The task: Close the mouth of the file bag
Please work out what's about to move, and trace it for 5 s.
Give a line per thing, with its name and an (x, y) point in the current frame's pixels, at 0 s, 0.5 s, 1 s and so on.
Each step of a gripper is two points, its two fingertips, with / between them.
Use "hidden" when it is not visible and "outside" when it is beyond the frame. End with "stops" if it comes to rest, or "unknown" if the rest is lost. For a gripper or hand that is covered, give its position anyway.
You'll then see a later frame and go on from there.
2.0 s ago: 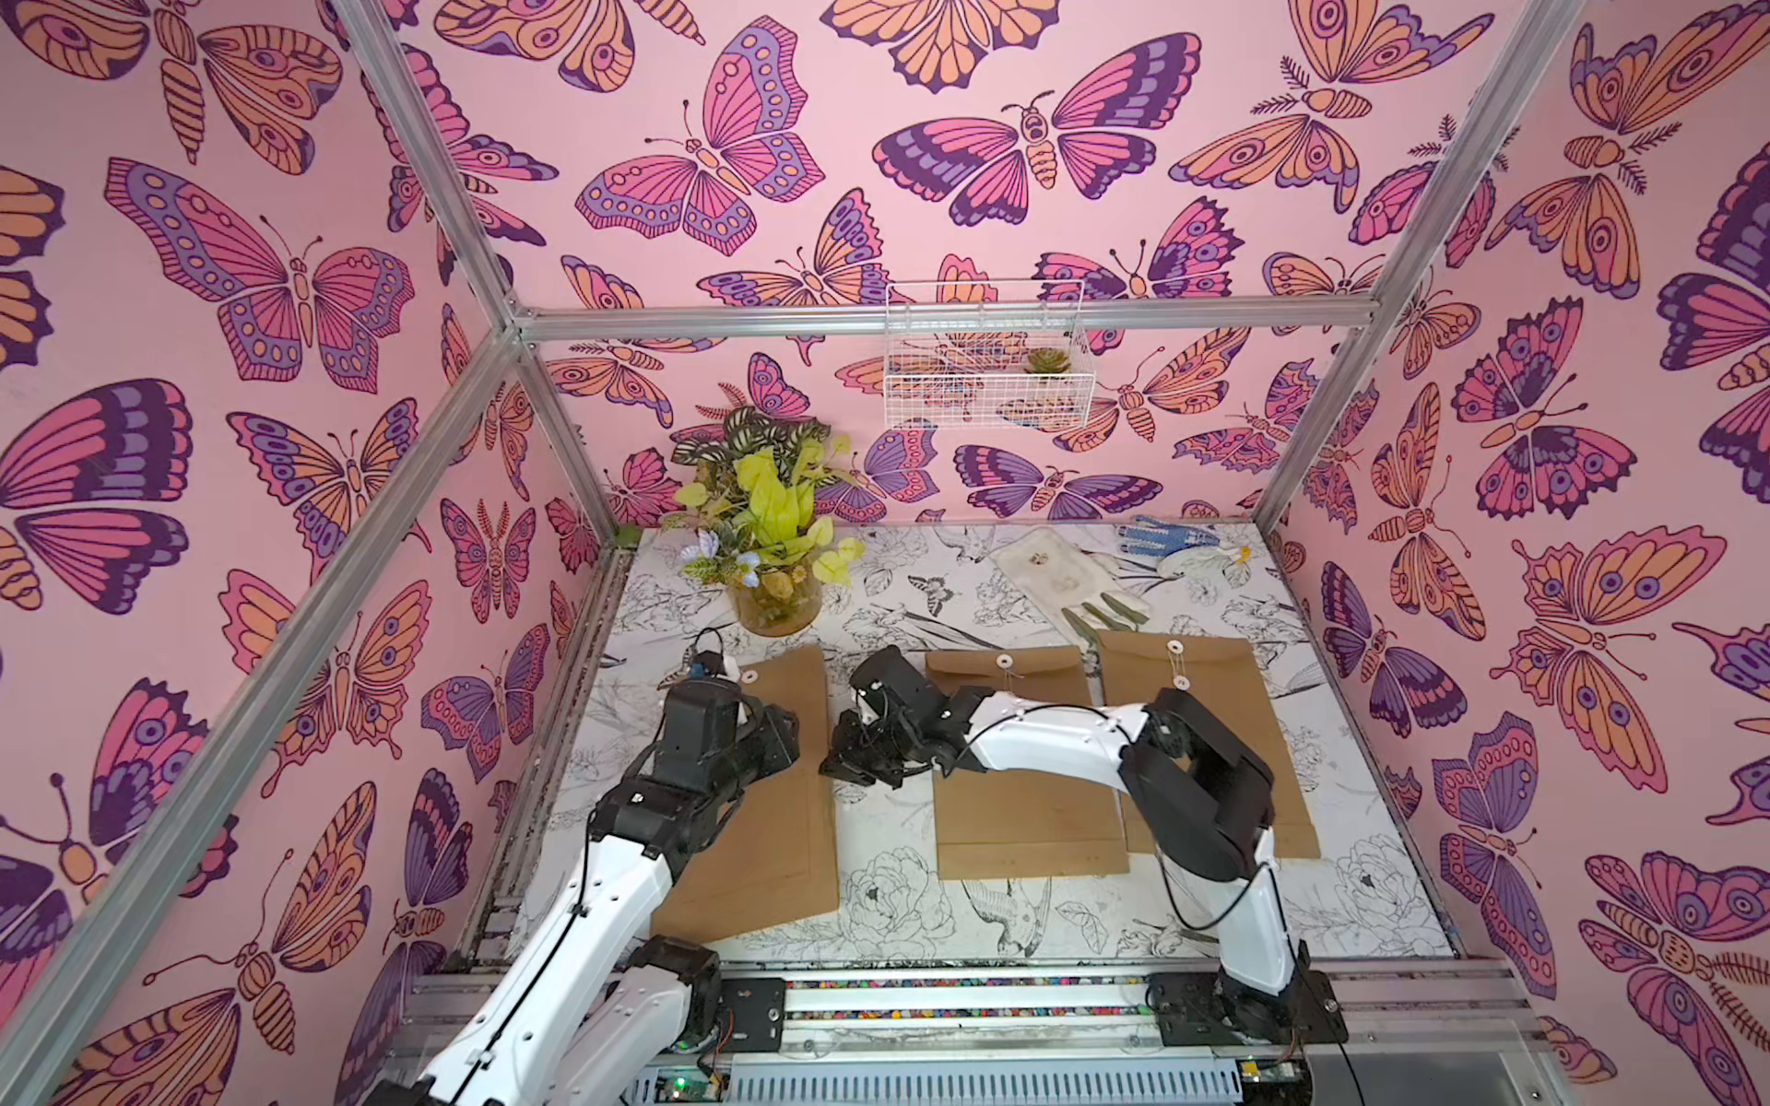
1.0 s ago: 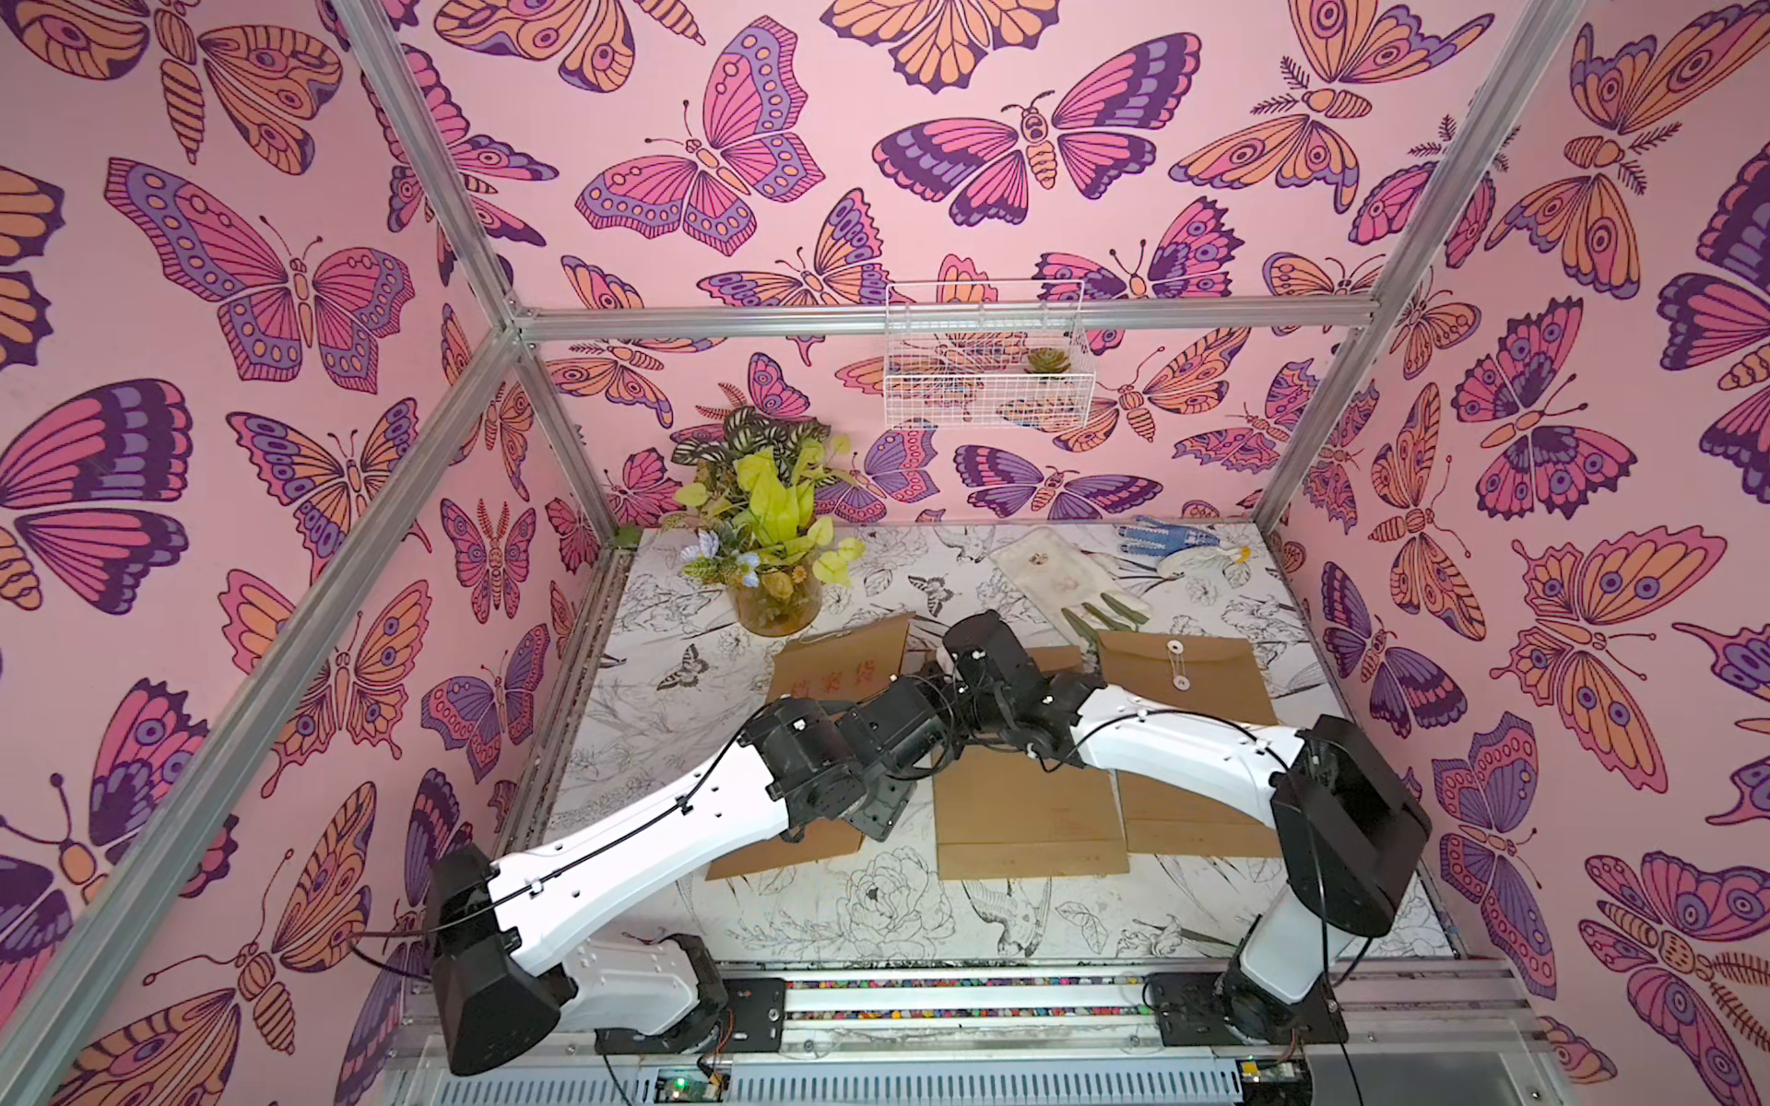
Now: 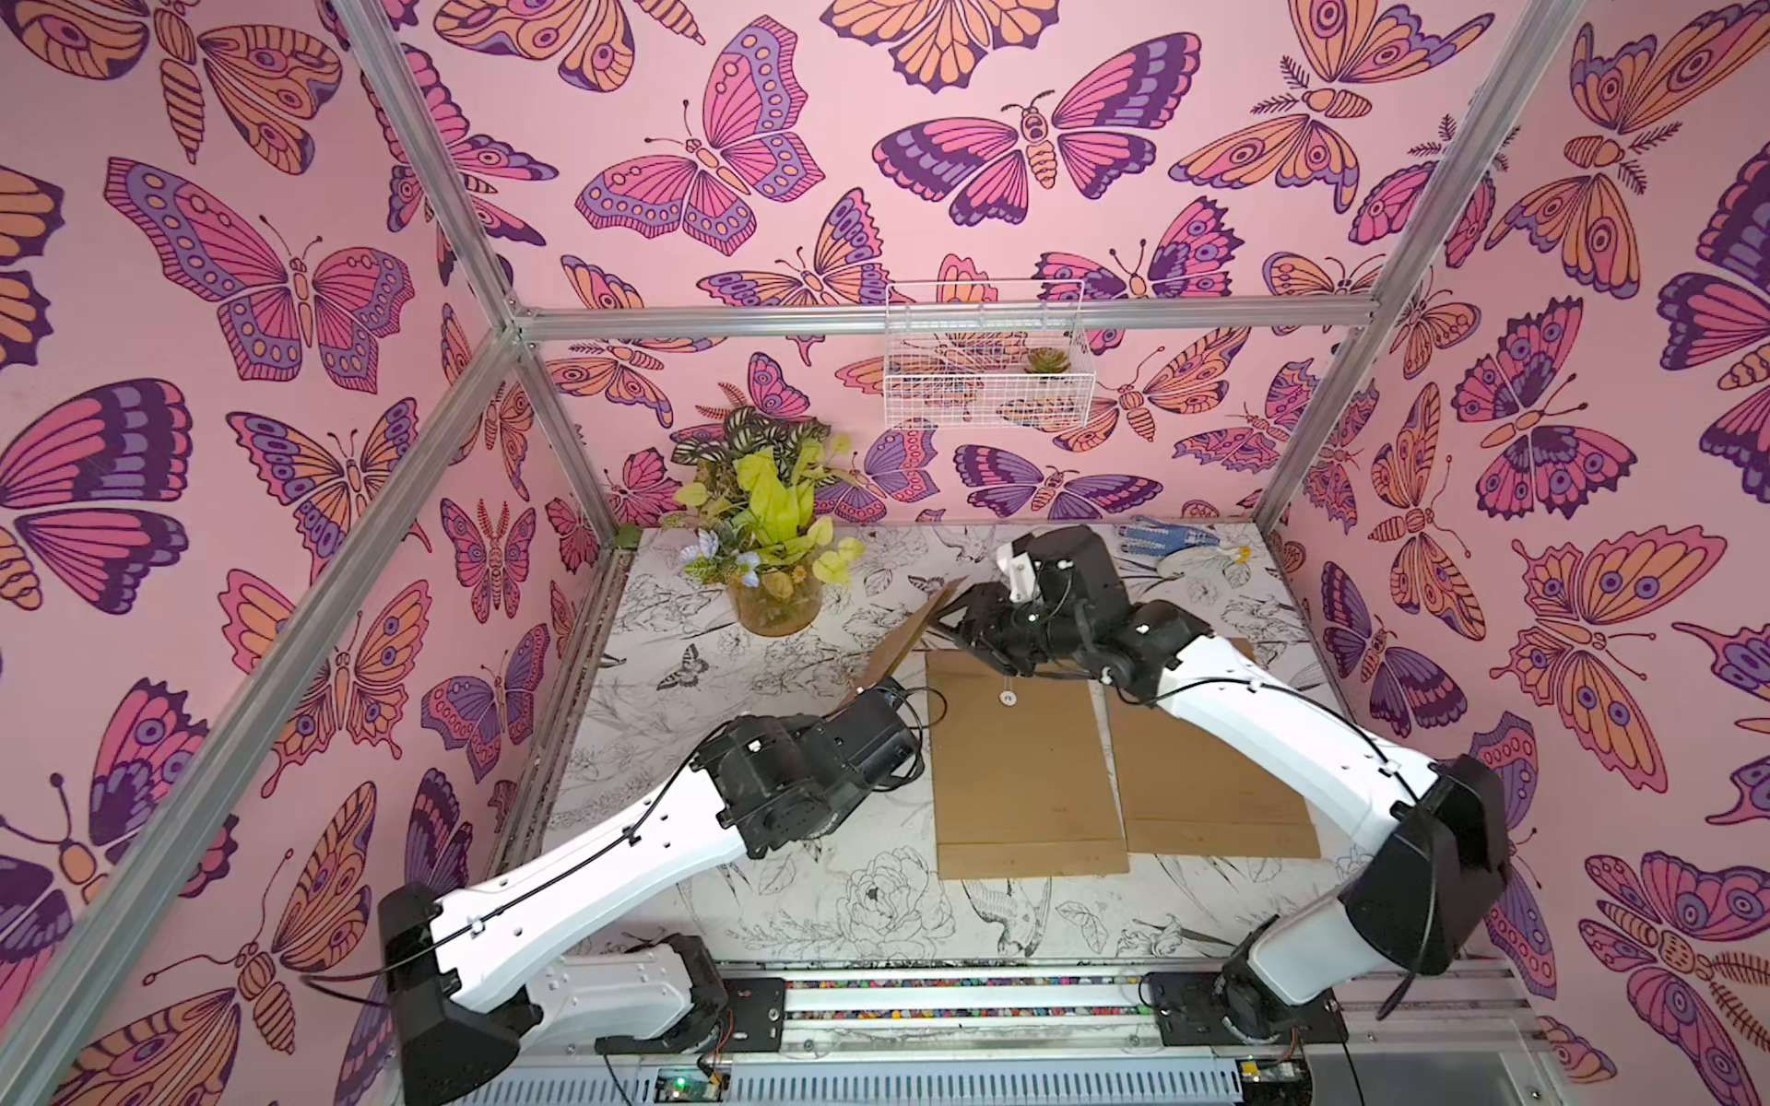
brown paper file bag: (860, 688) (871, 685) (884, 682) (895, 678) (904, 672) (899, 667) (891, 661) (886, 659) (885, 649) (891, 620) (913, 571)
robot's left gripper: (819, 752)/(820, 753) (826, 710)/(827, 711) (828, 701)/(829, 702) (830, 708)/(831, 709) (814, 700)/(815, 700) (817, 695)/(817, 696) (813, 692)/(814, 692) (820, 648)/(853, 693) (864, 659)/(867, 664) (828, 625)/(829, 625) (850, 594)/(850, 594)
robot's right gripper: (931, 618)/(955, 638) (968, 654)/(1003, 618) (992, 668)/(1007, 614) (994, 649)/(1003, 592) (1008, 661)/(1015, 607) (998, 663)/(1002, 603) (988, 632)/(988, 630) (985, 617)/(985, 616) (983, 619)/(983, 618) (1011, 564)/(1032, 525) (1003, 575)/(1032, 568)

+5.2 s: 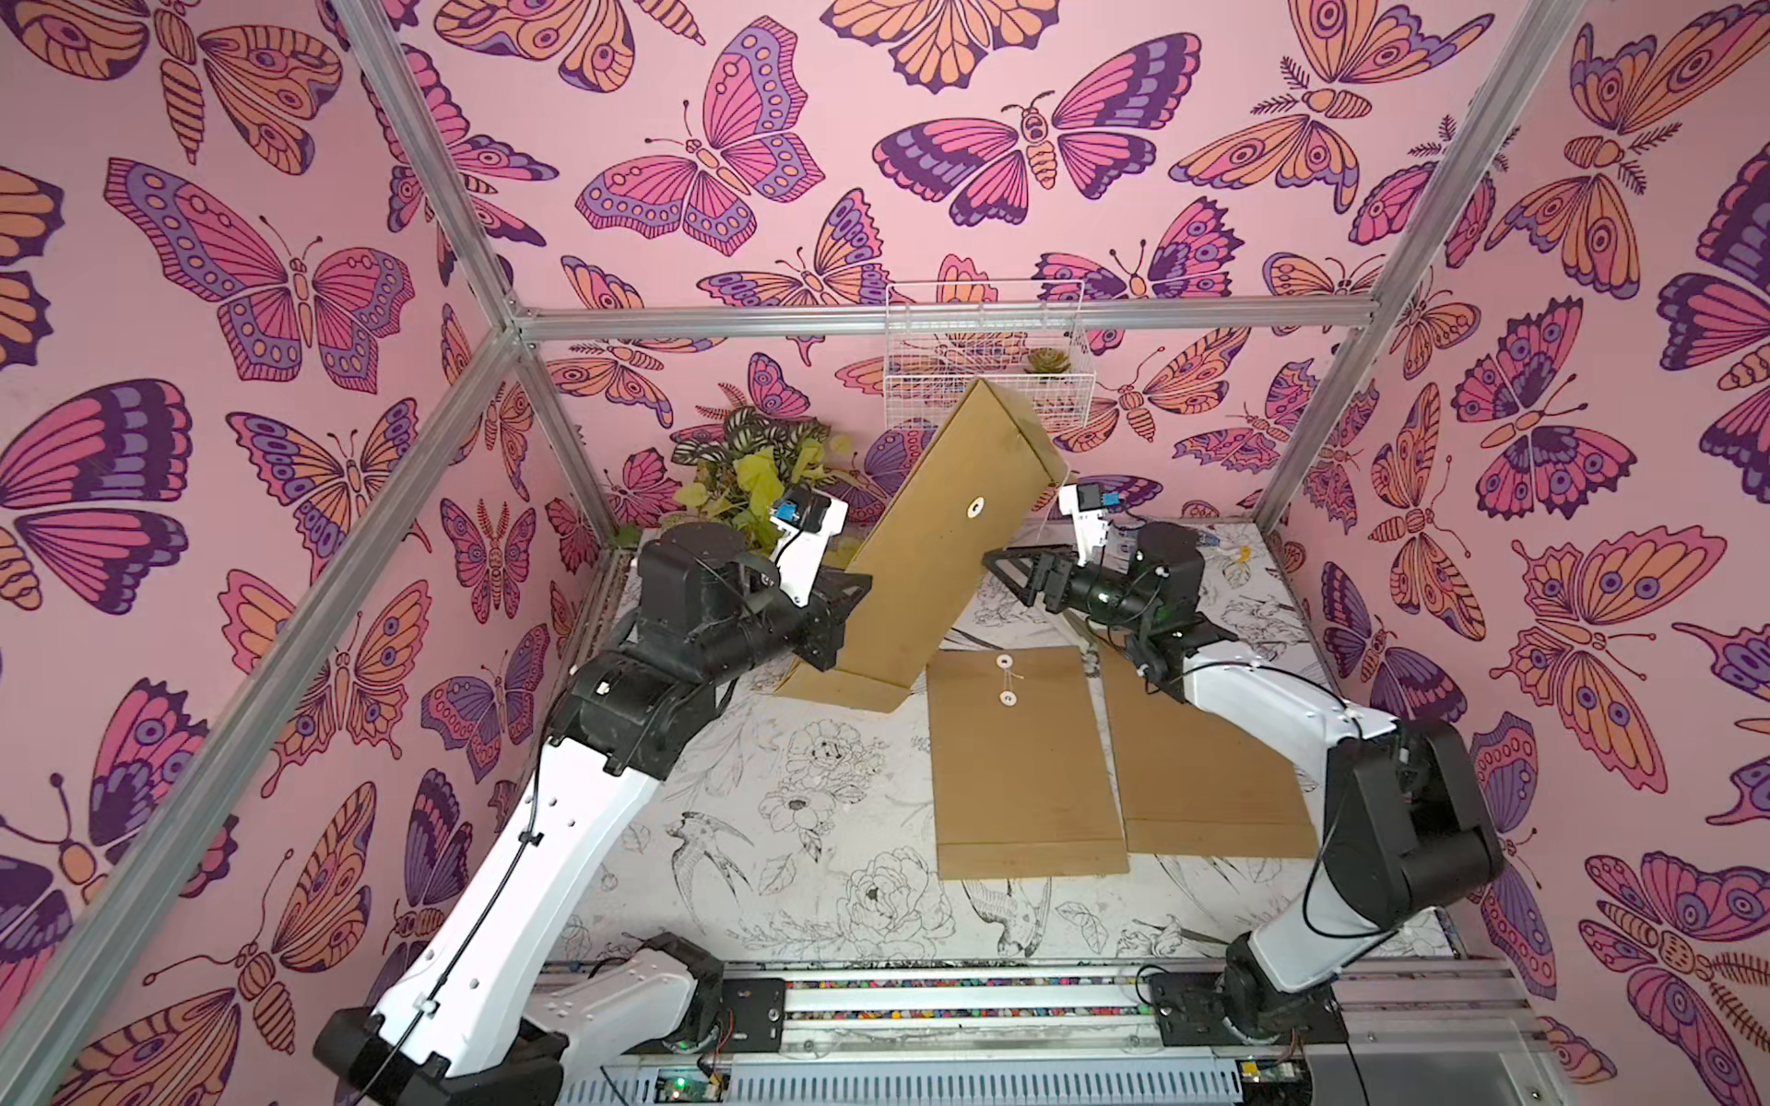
brown paper file bag: (924, 547) (939, 526) (956, 526) (951, 554) (937, 587) (931, 615) (907, 624) (879, 637) (875, 657) (875, 672) (887, 678)
robot's left gripper: (868, 580)/(869, 580) (879, 567)/(880, 567) (886, 578)/(886, 579) (858, 596)/(868, 602) (865, 546)/(877, 557) (878, 550)/(879, 550) (859, 563)/(860, 563) (860, 580)/(860, 580) (873, 599)/(873, 599) (882, 605)/(882, 606) (890, 615)/(890, 616)
robot's right gripper: (988, 556)/(1009, 552) (1026, 518)/(1029, 507) (1037, 508)/(1033, 496) (1028, 516)/(1028, 516) (999, 563)/(999, 563) (986, 590)/(986, 588) (1038, 585)/(1049, 574) (979, 571)/(1014, 545) (929, 595)/(961, 551) (932, 624)/(953, 577) (940, 610)/(959, 558)

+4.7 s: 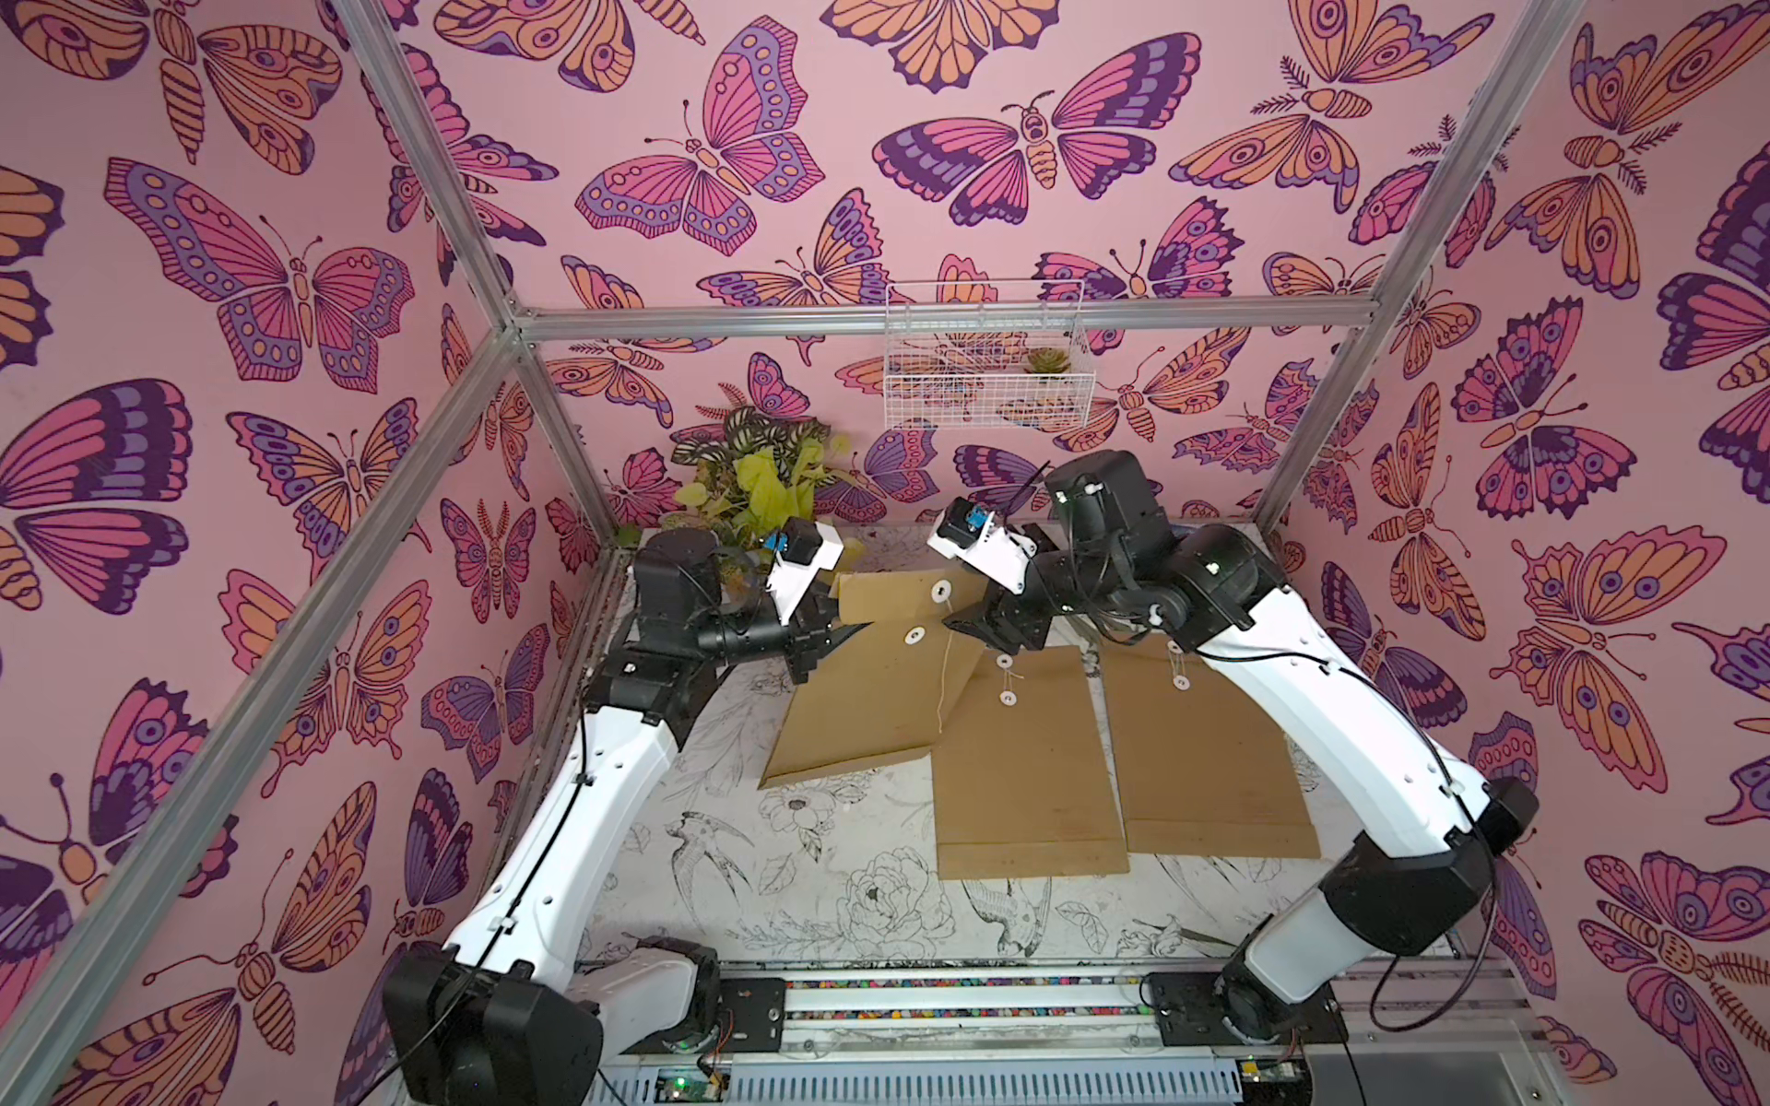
brown paper file bag: (880, 672) (893, 683) (888, 678) (885, 658) (882, 658) (884, 650) (871, 641) (868, 622) (871, 619) stops
robot's left gripper: (882, 609)/(882, 610) (895, 624)/(895, 624) (894, 619)/(894, 619) (839, 617)/(857, 640) (859, 644)/(862, 650) (854, 634)/(854, 635) (840, 621)/(841, 621) (835, 606)/(836, 607) stops
robot's right gripper: (944, 620)/(964, 570) (931, 622)/(945, 575) (936, 629)/(936, 628) (936, 630)/(936, 629) (937, 621)/(937, 620) (952, 605)/(974, 567) (978, 637)/(1010, 617) (935, 654)/(956, 643) (937, 636)/(959, 625) (945, 616)/(955, 610) (955, 633)/(955, 632)

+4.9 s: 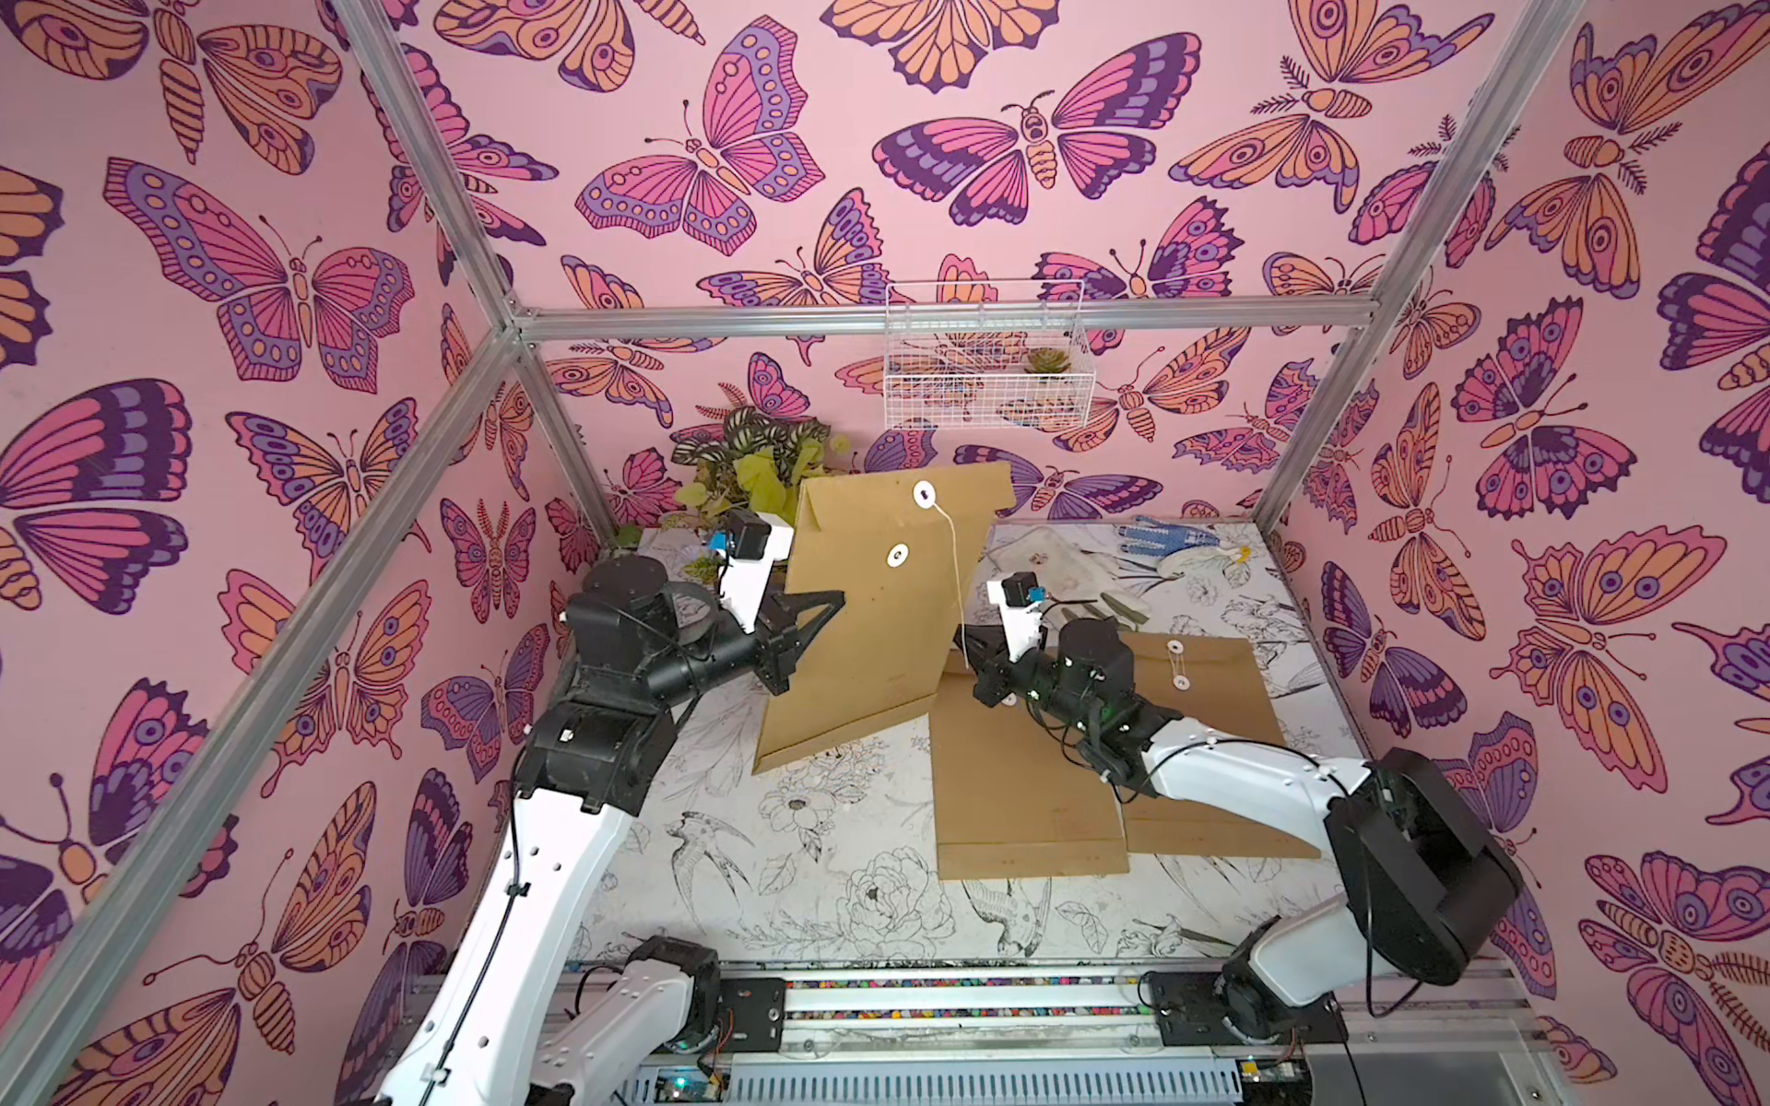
robot's right gripper: (952, 628)/(952, 628) (955, 645)/(964, 639) (938, 648)/(951, 638) (934, 635)/(947, 626) (932, 633)/(949, 621) (928, 627)/(945, 616) (934, 619)/(937, 616) (952, 629)/(952, 628) (902, 694)/(917, 677) (924, 663)/(944, 646) (942, 650)/(966, 631)

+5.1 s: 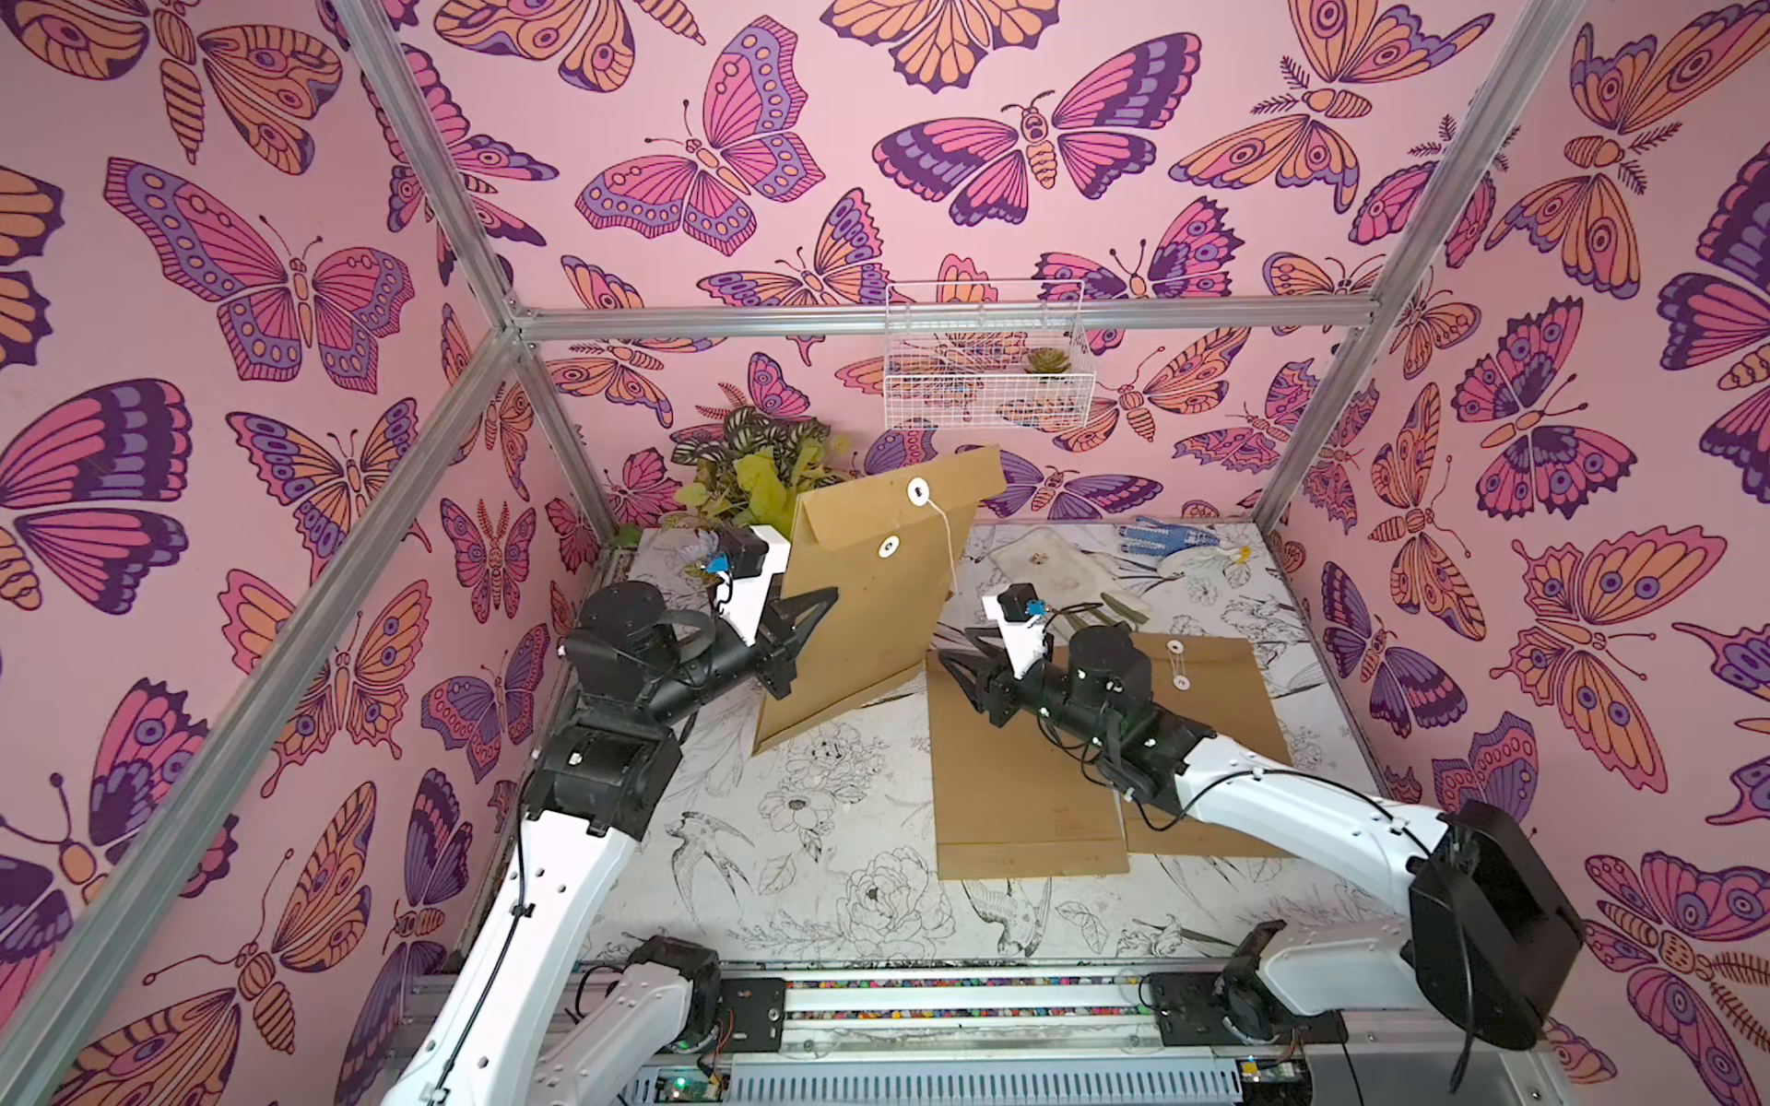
brown paper file bag: (868, 592) (866, 587) (873, 593) (877, 595) (877, 592) (879, 603) (895, 625) (914, 639) (921, 647) (910, 636) (913, 661)
robot's left gripper: (834, 590)/(834, 590) (834, 586)/(835, 587) (848, 592)/(848, 592) (848, 589)/(849, 590) (849, 588)/(849, 588) (854, 587)/(854, 587) (867, 610)/(868, 610) (885, 627)/(885, 628) (891, 636)/(892, 637) stops
robot's right gripper: (940, 652)/(964, 632) (955, 689)/(979, 670) (931, 640)/(952, 625) (932, 632)/(941, 625) (935, 639)/(939, 636) (894, 682)/(894, 682) (849, 706)/(850, 706) (835, 733)/(835, 733) (843, 731)/(843, 730) (868, 720)/(869, 720) (844, 735)/(844, 734)

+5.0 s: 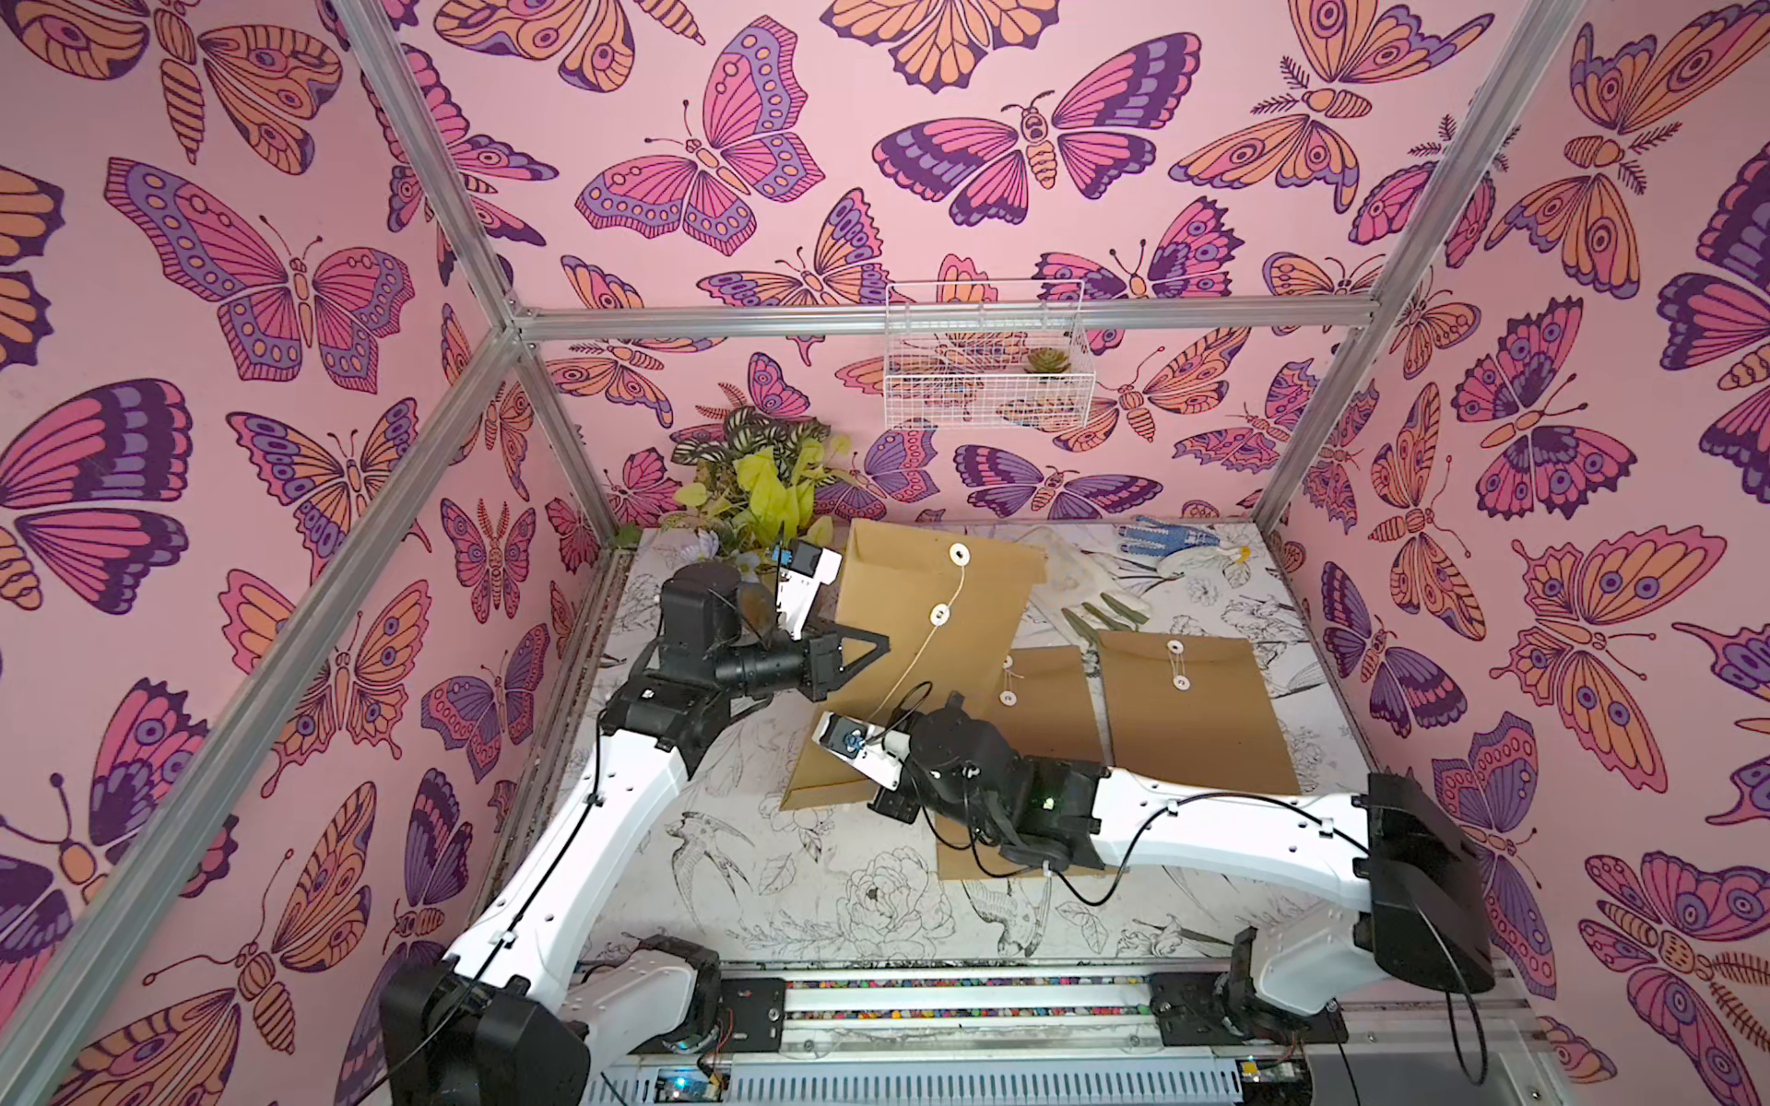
brown paper file bag: (913, 661) (924, 669) (924, 654) (924, 638) (917, 672) (915, 687) (929, 700) (940, 698) (946, 688) (939, 663) (949, 669)
robot's right gripper: (844, 735)/(844, 734) (826, 759)/(827, 758) (845, 756)/(845, 756) (893, 729)/(893, 729) (918, 690)/(918, 690) (902, 690)/(902, 689) (856, 766)/(856, 765) (859, 774)/(859, 774) (890, 747)/(890, 747) (959, 692)/(960, 692) (1020, 638)/(1020, 638)

